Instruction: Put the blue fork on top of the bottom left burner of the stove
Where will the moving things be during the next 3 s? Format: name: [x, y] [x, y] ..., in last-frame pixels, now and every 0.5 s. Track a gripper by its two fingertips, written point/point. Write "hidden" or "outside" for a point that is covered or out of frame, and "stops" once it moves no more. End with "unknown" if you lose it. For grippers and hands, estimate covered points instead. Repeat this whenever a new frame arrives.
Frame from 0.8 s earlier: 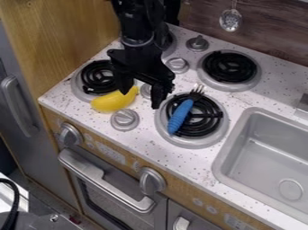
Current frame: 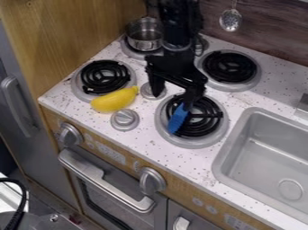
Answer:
blue-handled fork: [184, 110] [184, 110] [184, 110] [184, 101] [149, 63] [120, 69] [103, 72]
black robot gripper: [156, 97]/[186, 110] [163, 107]/[191, 119] [170, 118]/[195, 127] [174, 105]/[189, 112] [137, 69]/[149, 75] [109, 74]/[121, 80] [92, 77]/[104, 84]

